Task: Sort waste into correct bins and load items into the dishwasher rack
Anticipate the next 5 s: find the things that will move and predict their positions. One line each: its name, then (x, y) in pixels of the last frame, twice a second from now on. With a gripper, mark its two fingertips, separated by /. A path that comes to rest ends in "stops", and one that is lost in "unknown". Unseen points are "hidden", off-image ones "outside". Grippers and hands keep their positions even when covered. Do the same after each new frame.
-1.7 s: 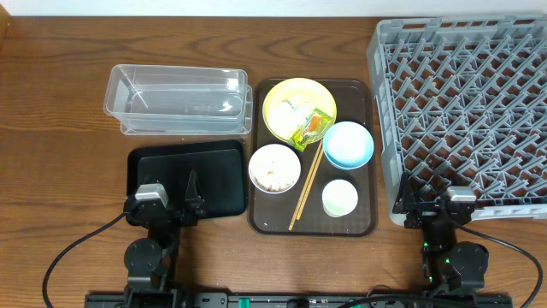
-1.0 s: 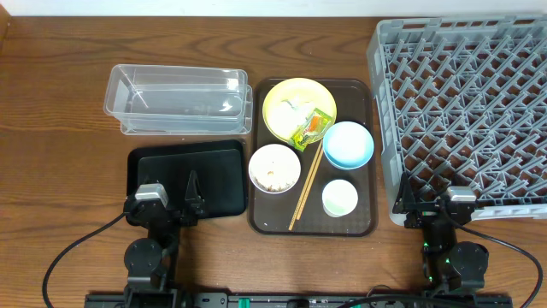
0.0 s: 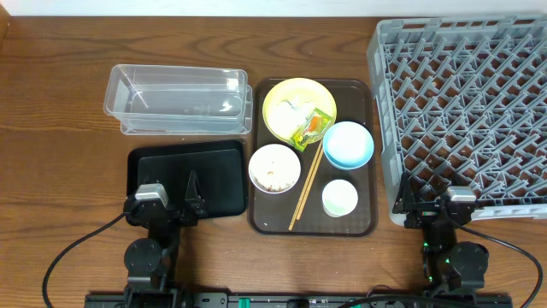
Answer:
crumpled white napkin: (290, 115) (290, 115) (290, 115) (290, 115) (290, 115) (290, 115) (290, 115) (290, 115) (292, 114) (293, 109) (292, 98)
robot's left gripper: (150, 176)/(194, 173) (150, 176)/(194, 173) (150, 176)/(194, 173) (150, 176)/(194, 173) (149, 187)/(193, 182) (152, 201)/(197, 196) (179, 177)/(219, 172) (235, 77)/(274, 90) (274, 95)/(306, 111) (287, 114)/(299, 121) (285, 100)/(286, 101)
robot's right gripper: (405, 175)/(450, 175) (405, 175)/(450, 175) (405, 175)/(451, 175) (405, 174)/(452, 174) (411, 172)/(459, 175) (415, 160)/(464, 166) stops

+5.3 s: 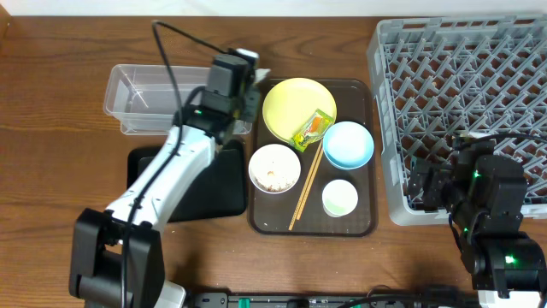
crumpled white napkin: (252, 81) hidden (212, 106) (212, 106) (212, 106) (212, 106) hidden (212, 106) stops
green snack wrapper: (311, 129) (311, 129) (311, 129) (311, 123) (262, 111) (210, 98) hidden (206, 95) stops
pinkish white bowl: (274, 169) (274, 169) (274, 169) (274, 169) (274, 169) (274, 169) (274, 169) (274, 169) (270, 167) (249, 159) (230, 154)
leftover rice: (273, 174) (273, 174) (273, 174) (273, 174) (273, 174) (273, 174) (273, 174) (273, 174) (269, 172) (248, 164) (229, 160)
robot's left gripper: (240, 87)/(241, 88) (231, 89)/(253, 94) (288, 119)/(307, 129) (304, 132)/(305, 132) (233, 81)/(234, 81) (194, 93)/(211, 80) (243, 113)/(267, 111) (293, 158)/(309, 164) (302, 173)/(309, 175) (303, 174)/(303, 174) (248, 147)/(249, 147)

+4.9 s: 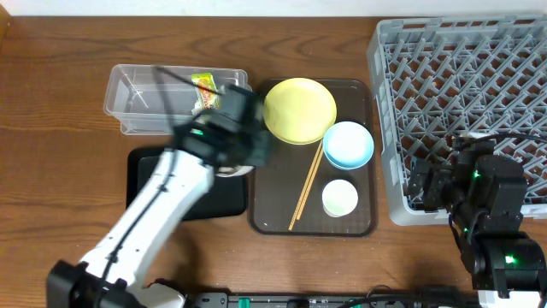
pinkish white bowl: (232, 153) (224, 159) (217, 165) (209, 170) (211, 169) (238, 152) (259, 147) (274, 158) (282, 165) stops
leftover rice: (231, 158) (222, 169) (213, 179) (203, 190) stops
white cup: (339, 198) (339, 198) (339, 198) (339, 198) (339, 198) (339, 198) (339, 198) (339, 198) (336, 186) (328, 158) (320, 129)
robot's left gripper: (258, 148)/(259, 148) (220, 156)/(221, 155) (206, 151)/(205, 151) (198, 149)/(198, 148) (198, 149)/(197, 148) (229, 136)/(230, 136) (296, 165)/(297, 165) (298, 171)/(311, 177) (316, 167)/(331, 175) (326, 192)/(327, 193) (290, 117)/(291, 116)
robot's right gripper: (414, 159)/(462, 164) (414, 159)/(462, 164) (414, 159)/(462, 164) (414, 159)/(462, 164) (414, 159)/(462, 164) (414, 158)/(462, 164) (414, 159)/(462, 164) (414, 159)/(462, 164) (414, 159)/(462, 164) (414, 159)/(462, 164) (381, 157)/(423, 151)

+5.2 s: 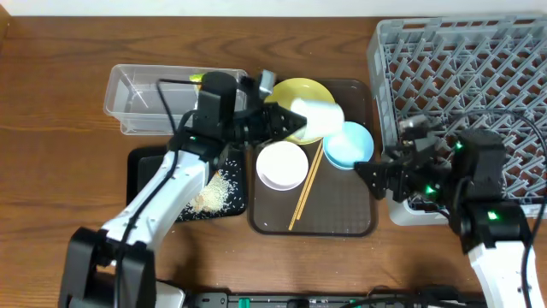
white cup: (317, 118) (326, 139) (333, 144) (351, 130) (431, 123) (481, 152) (467, 163) stops
light blue bowl: (348, 145) (348, 145) (348, 145) (348, 145) (348, 145) (348, 145) (348, 145) (348, 145) (348, 145) (348, 145) (350, 133)
robot's left gripper: (309, 124)/(309, 124) (318, 147)/(318, 147) (321, 152)/(321, 151) (293, 148)/(307, 144) (200, 154)/(226, 149) (180, 152)/(208, 146) stops
robot's right gripper: (354, 165)/(382, 150) (336, 162)/(344, 134) (331, 163)/(334, 144) (343, 144)/(355, 133) (423, 127)/(449, 128) (474, 153)/(500, 163) (459, 159)/(483, 170) (456, 142)/(484, 157) (379, 114)/(404, 114) (351, 130)/(373, 127) (363, 144)/(370, 143)

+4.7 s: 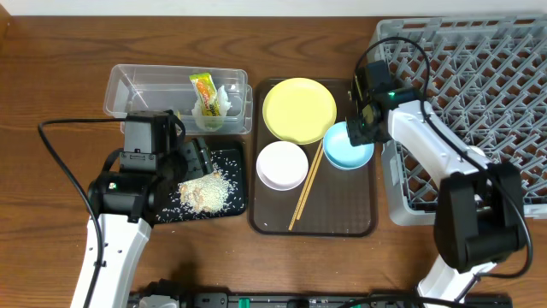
pinkish white bowl: (282, 165) (282, 165) (282, 165) (282, 165) (282, 165) (282, 165) (282, 165) (282, 165) (282, 165) (283, 168) (346, 103)
light blue bowl: (348, 145) (352, 125) (356, 104) (370, 72) (422, 9) (443, 18) (423, 42) hidden (408, 64) stops
robot's left gripper: (178, 156)/(209, 149) (178, 156)/(209, 149) (178, 158)/(209, 151) (177, 158)/(209, 151) (177, 158)/(209, 151) (177, 159)/(209, 151) (177, 159)/(209, 152) (177, 159)/(209, 152) (154, 181)/(190, 169) (146, 184)/(181, 168) (145, 184)/(181, 168)
robot's right gripper: (356, 136)/(372, 133) (366, 148)/(370, 148) (370, 154)/(370, 154) (416, 58)/(416, 58) outside (461, 24)/(461, 24) (434, 47)/(434, 47) (402, 75)/(423, 72) (333, 106)/(352, 103) (302, 165)/(305, 164) (340, 108)/(340, 108)

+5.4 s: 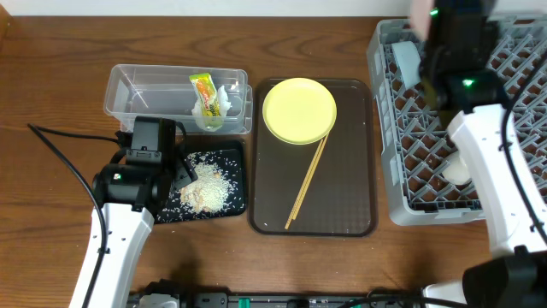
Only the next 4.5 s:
pinkish white bowl: (429, 14) hidden (485, 35) (456, 48) (450, 56) (444, 63) stops
yellow plate: (299, 110) (299, 110) (299, 110) (299, 110) (299, 110) (299, 110) (301, 111) (326, 94) (357, 73) (455, 88)
robot's right gripper: (483, 17)/(483, 17) (531, 15)/(531, 15) (502, 41)/(502, 41) (467, 67)/(468, 67) (409, 54)/(435, 53) (329, 96)/(341, 96) (331, 120)/(339, 120) (334, 117)/(334, 117) (405, 73)/(405, 73) (512, 74)/(512, 74)

